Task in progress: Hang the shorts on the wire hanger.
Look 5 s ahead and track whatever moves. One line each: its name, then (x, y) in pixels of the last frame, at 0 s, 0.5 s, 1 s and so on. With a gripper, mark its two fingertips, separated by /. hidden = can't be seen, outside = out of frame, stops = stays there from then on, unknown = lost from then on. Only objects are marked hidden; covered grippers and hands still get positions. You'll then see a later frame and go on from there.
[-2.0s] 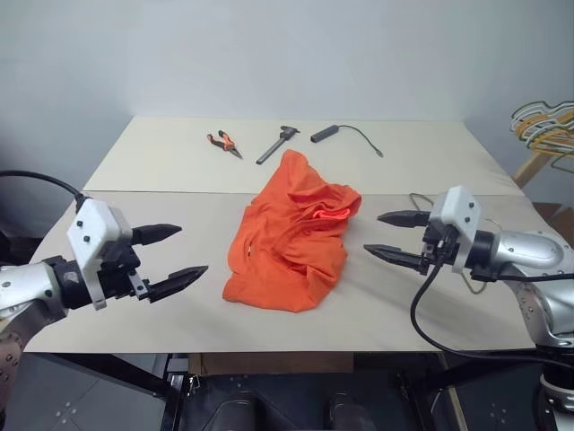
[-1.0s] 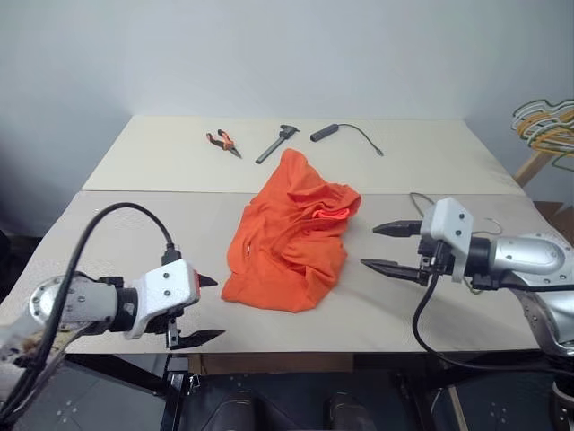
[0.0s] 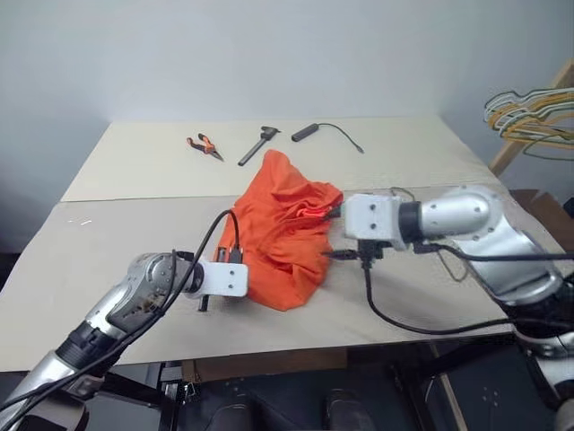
orange shorts: (276, 235) (268, 238) (264, 240) (265, 241) (264, 240) (278, 232) (280, 234) (280, 236) (281, 236) (281, 237) (291, 252)
olive green wire hanger: (441, 231) (436, 229) (430, 228) (433, 229) (430, 228) (422, 224) (422, 224) (422, 224) (421, 224) (422, 224) (413, 223)
left gripper: (239, 284)/(239, 293) (227, 289)/(227, 296) (220, 292)/(220, 297) (221, 292)/(221, 297) (222, 290)/(222, 295) (224, 282)/(224, 287) (225, 281)/(225, 286) (226, 280)/(226, 285) (226, 280)/(226, 285) (224, 282)/(224, 287) (191, 290)/(191, 295)
right gripper: (324, 216)/(320, 253) (283, 219)/(289, 252) (266, 235)/(272, 267) (272, 246)/(272, 258) (267, 246)/(268, 252) (341, 251)/(340, 255) (342, 250)/(348, 262) (339, 237)/(352, 260) (335, 242)/(353, 262) (347, 255)/(350, 259) (382, 282)/(387, 289)

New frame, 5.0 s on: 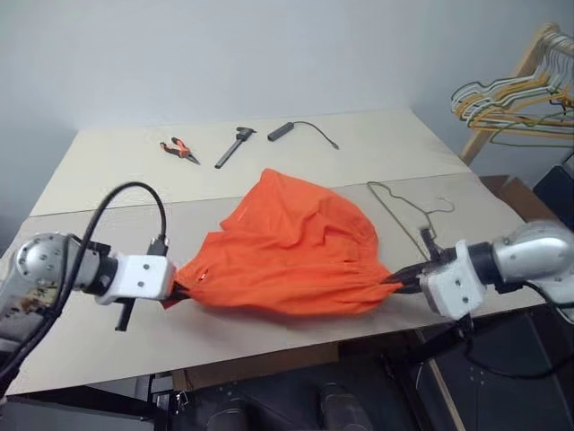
orange shorts: (291, 252) (267, 81) (276, 155) (275, 225) (263, 266) (264, 283) (265, 286) (262, 289) stops
olive green wire hanger: (413, 223) (417, 221) (396, 215) (391, 217) (415, 224) (425, 225) (429, 224) (426, 221) (424, 220) (408, 227) (411, 187)
left gripper: (191, 290)/(191, 295) (183, 4)/(184, 9) (209, 128)/(209, 134) (203, 244)/(202, 249) (190, 337)/(190, 343) (192, 358)/(186, 383) (217, 265)/(227, 305) (239, 213)/(256, 255) (240, 219)/(257, 261) (239, 224)/(254, 268) (244, 215)/(258, 261)
right gripper: (382, 282)/(387, 289) (352, 30)/(352, 36) (348, 149)/(347, 156) (345, 248)/(345, 255) (350, 279)/(353, 286) (361, 298)/(369, 321) (420, 256)/(403, 272) (460, 245)/(436, 242) (449, 253)/(442, 256) (451, 260)/(448, 264) (455, 224)/(451, 228)

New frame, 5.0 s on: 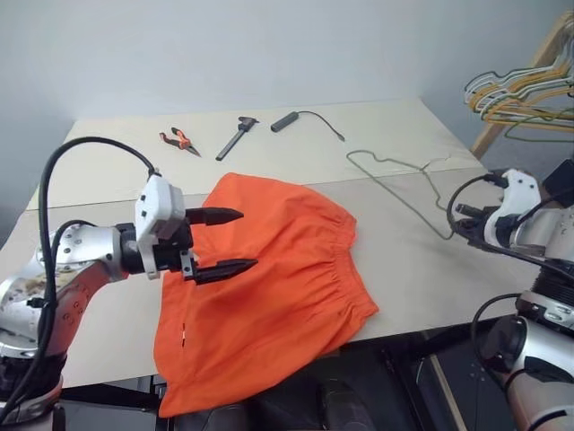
orange shorts: (259, 290) (252, 294) (244, 299) (246, 298) (245, 298) (248, 296) (250, 294) (253, 292) (257, 291) (262, 288) (261, 288)
olive green wire hanger: (411, 187) (357, 142) (299, 156) (292, 148) (288, 146) (290, 170) (292, 193) (305, 204) (335, 207) (405, 232) (429, 274)
left gripper: (244, 215)/(258, 261) (231, 171)/(250, 211) (226, 153)/(243, 187) (237, 191)/(245, 217) (239, 208)/(240, 211) (237, 218)/(238, 222) (236, 229)/(237, 234) (232, 226)/(234, 236) (221, 207)/(227, 232) (228, 198)/(237, 234) (240, 222)/(243, 267)
right gripper: (455, 224)/(451, 228) (437, 159)/(434, 163) (392, 146)/(390, 151) (386, 138)/(384, 142) (382, 137)/(380, 143) (369, 164)/(366, 181) (356, 192)/(351, 219) (356, 219)/(352, 243) (378, 249)/(375, 261) (425, 292)/(423, 295) (442, 339)/(440, 342)

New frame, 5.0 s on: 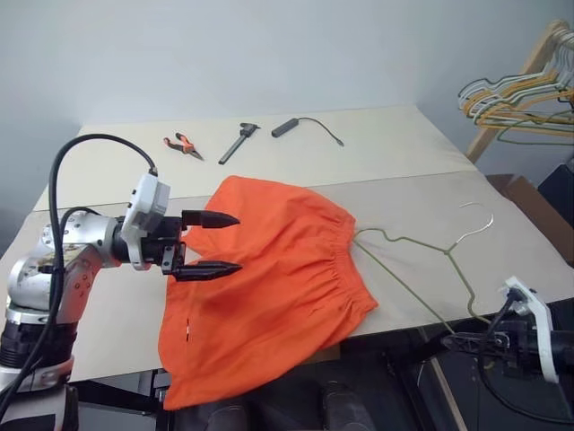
orange shorts: (261, 288) (266, 286) (269, 285) (270, 285) (266, 285) (260, 285) (262, 281) (264, 280) (262, 279) (257, 279) (264, 275)
olive green wire hanger: (429, 274) (426, 275) (431, 280) (413, 270) (390, 260) (384, 258) (392, 250) (403, 248) (389, 246) (366, 240) (382, 240)
left gripper: (240, 222)/(243, 267) (237, 229)/(239, 275) (234, 229)/(236, 275) (232, 228)/(233, 276) (229, 229)/(230, 276) (226, 228)/(227, 277) (225, 230)/(226, 279) (223, 232)/(225, 281) (223, 232)/(226, 282) stops
right gripper: (442, 339)/(440, 342) (438, 337)/(437, 340) (444, 344)/(443, 348) (428, 332)/(427, 336) (406, 314)/(405, 317) (403, 311)/(402, 314) (411, 301)/(410, 304) (423, 299)/(422, 302) (411, 295)/(410, 298) (386, 289)/(385, 292) (401, 289)/(401, 293)

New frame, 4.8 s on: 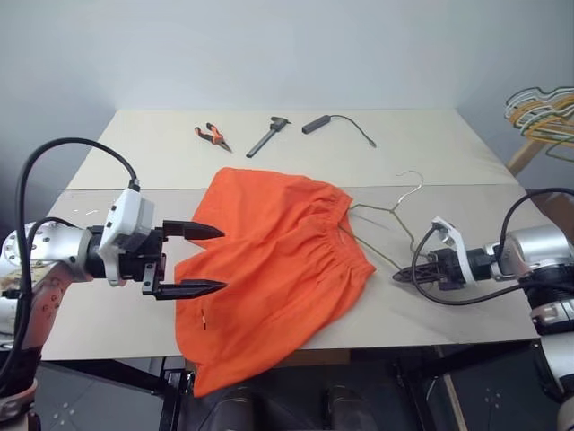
orange shorts: (265, 272) (264, 279) (252, 292) (245, 299) (249, 295) (252, 273) (245, 257) (240, 263) (237, 266) stops
olive green wire hanger: (377, 229) (389, 257) (382, 259) (369, 258) (359, 239) (336, 187) (279, 154) (266, 165) (261, 170) (262, 164) (258, 156)
left gripper: (225, 234)/(228, 285) (222, 237)/(224, 287) (228, 240)/(228, 291) (232, 241)/(231, 292) (233, 236)/(232, 287) (227, 187)/(227, 240) (216, 119)/(219, 174) (208, 143)/(217, 194) (211, 172)/(218, 196) (214, 184)/(218, 192) (210, 186)/(215, 193)
right gripper: (393, 275)/(393, 278) (413, 312)/(413, 314) (405, 314)/(405, 318) (389, 311)/(389, 315) (375, 292)/(375, 295) (362, 245)/(362, 248) (331, 207)/(330, 211) (324, 215)/(323, 219) (323, 215)/(322, 219) (344, 198)/(336, 216) (369, 211)/(352, 236)

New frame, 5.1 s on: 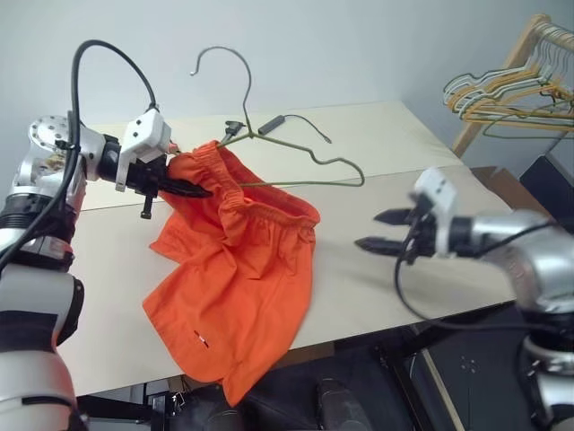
orange shorts: (235, 265) (237, 265) (239, 268) (263, 268) (272, 275) (274, 279) stops
olive green wire hanger: (257, 154) (254, 154) (252, 163) (242, 187) (249, 211) (256, 212) (257, 215) (259, 220) (261, 222) (264, 224) (270, 221)
left gripper: (209, 187)/(213, 194) (207, 189)/(212, 197) (206, 198)/(210, 205) (192, 209)/(195, 215) (196, 225)/(199, 232) (207, 223)/(210, 230) (207, 223)/(210, 229) (203, 215)/(205, 229) (197, 204)/(196, 230) (188, 196)/(189, 233) (178, 209)/(182, 228)
right gripper: (373, 218)/(354, 242) (315, 229)/(290, 245) (302, 230)/(300, 233) (342, 222)/(340, 225) (336, 223)/(334, 227) (336, 226)/(323, 254) (313, 185)/(297, 220) (278, 189)/(265, 215) (269, 201)/(262, 215) (264, 210)/(261, 215) (270, 207)/(267, 212)

